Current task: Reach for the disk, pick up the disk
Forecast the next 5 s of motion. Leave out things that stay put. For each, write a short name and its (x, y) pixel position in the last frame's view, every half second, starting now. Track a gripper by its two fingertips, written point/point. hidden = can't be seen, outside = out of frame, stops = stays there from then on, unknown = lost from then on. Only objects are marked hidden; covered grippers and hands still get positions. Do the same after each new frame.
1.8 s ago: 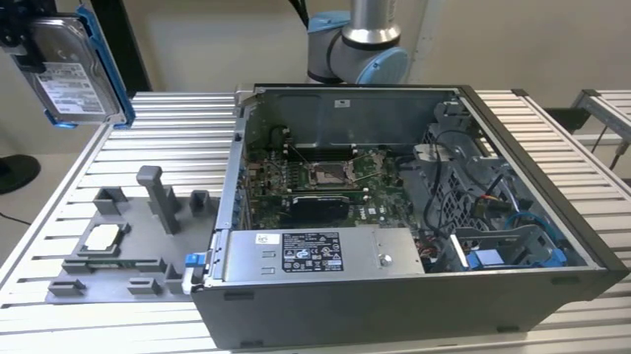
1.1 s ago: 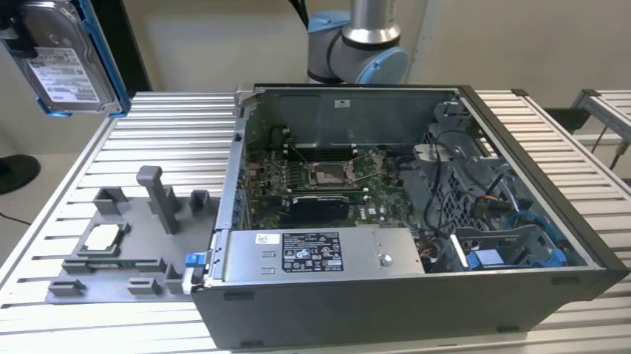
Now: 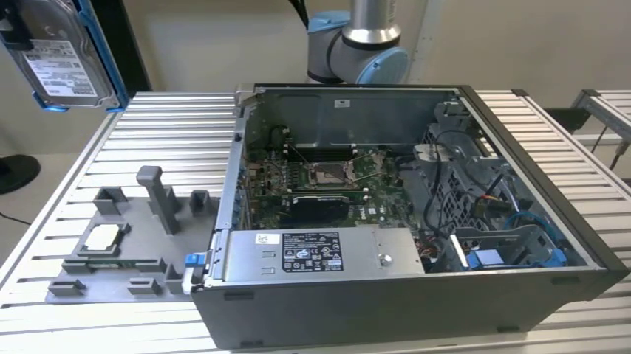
hard drive in blue caddy: (58, 49) (64, 49) (74, 49) (86, 49) (97, 49) (110, 49) (118, 49) (135, 49) (151, 48) (166, 48) (182, 48)
gripper: (34, 44)/(34, 44) (40, 44)/(40, 44) (53, 44)/(53, 44) (66, 44)/(66, 44) (80, 44)/(80, 44) (93, 44)/(93, 44) (107, 44)/(107, 44) (124, 44)/(124, 44) (140, 43)/(140, 43) (157, 43)/(157, 43) (172, 44)/(172, 44)

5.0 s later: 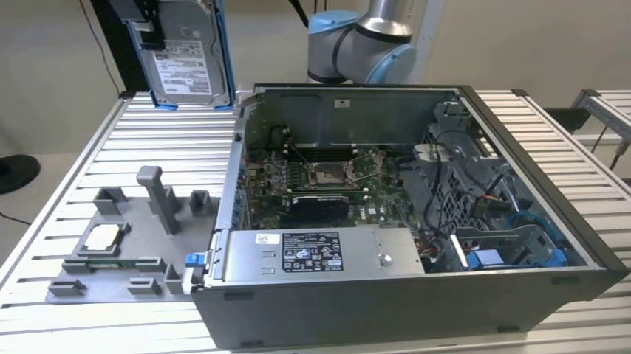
hard drive in blue caddy: (182, 48) (197, 48) (211, 48) (225, 48) (240, 48) (251, 48) (262, 48) (278, 47) (290, 47) (301, 47) (312, 47)
gripper: (172, 44)/(172, 44) (188, 44)/(188, 44) (204, 44)/(204, 44) (219, 44)/(219, 44) (233, 44)/(233, 44) (248, 44)/(248, 44) (262, 44)/(262, 44) (274, 44)/(274, 44) (285, 44)/(285, 44) (296, 44)/(296, 44) (306, 44)/(306, 44)

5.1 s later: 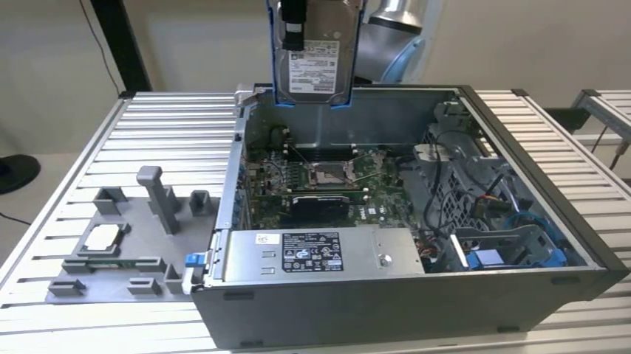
hard drive in blue caddy: (314, 47) (324, 47) (333, 47) (344, 47) (355, 47) (366, 47) (377, 47) (389, 47) (402, 47) (417, 47) (429, 47)
gripper: (308, 44)/(308, 44) (318, 44)/(318, 44) (328, 44)/(328, 44) (338, 44)/(338, 44) (348, 44)/(348, 44) (360, 45)/(360, 45) (373, 45)/(373, 45) (385, 45)/(385, 45) (397, 45)/(397, 45) (411, 45)/(411, 45) (424, 45)/(424, 45)

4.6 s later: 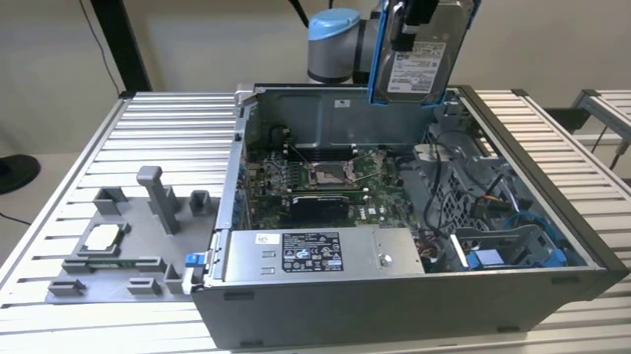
hard drive in blue caddy: (420, 47) (431, 47) (443, 47) (454, 47) (464, 47) (466, 48) (469, 48) (471, 49) (472, 50) stops
gripper: (414, 45)/(414, 45) (427, 45)/(427, 45) (439, 45)/(439, 45) (449, 45)/(449, 45) (457, 45)/(457, 45) (458, 45)/(458, 45) (461, 45)/(461, 45) (463, 46)/(463, 46) (467, 49)/(467, 49) stops

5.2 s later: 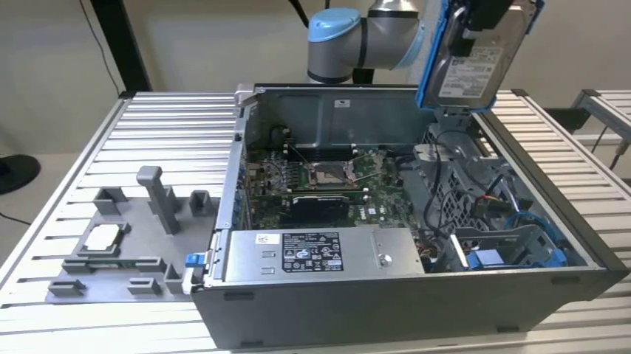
hard drive in blue caddy: (475, 54) (477, 56) (480, 59) (482, 61) (485, 64) (487, 67) (490, 69) (493, 71) (496, 74) (500, 76) (503, 79)
gripper: (468, 50)/(468, 50) (470, 52)/(470, 52) (473, 55)/(473, 55) (475, 57)/(475, 57) (478, 60)/(478, 60) (480, 63)/(480, 63) (483, 65)/(483, 65) (485, 68)/(485, 68) (488, 70)/(488, 70) (491, 73)/(491, 73) (493, 76)/(493, 76)

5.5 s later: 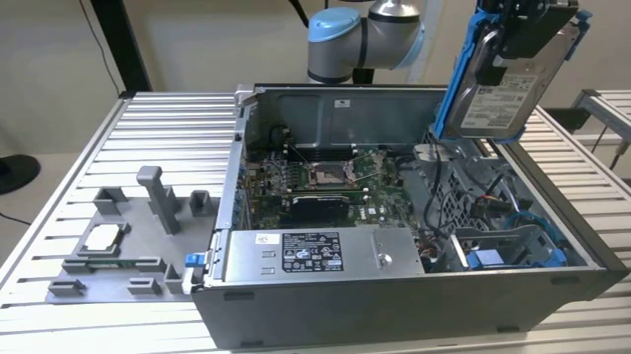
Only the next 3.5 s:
hard drive in blue caddy: (506, 82) (514, 88) (522, 95) (530, 101) (539, 108) (550, 120) (562, 134) (573, 148)
gripper: (497, 80)/(497, 80) (504, 87)/(504, 87) (510, 94)/(510, 94) (518, 101)/(518, 101) (527, 111)/(527, 111) (538, 123)/(538, 123) (552, 138)/(552, 138) (565, 153)/(565, 153)

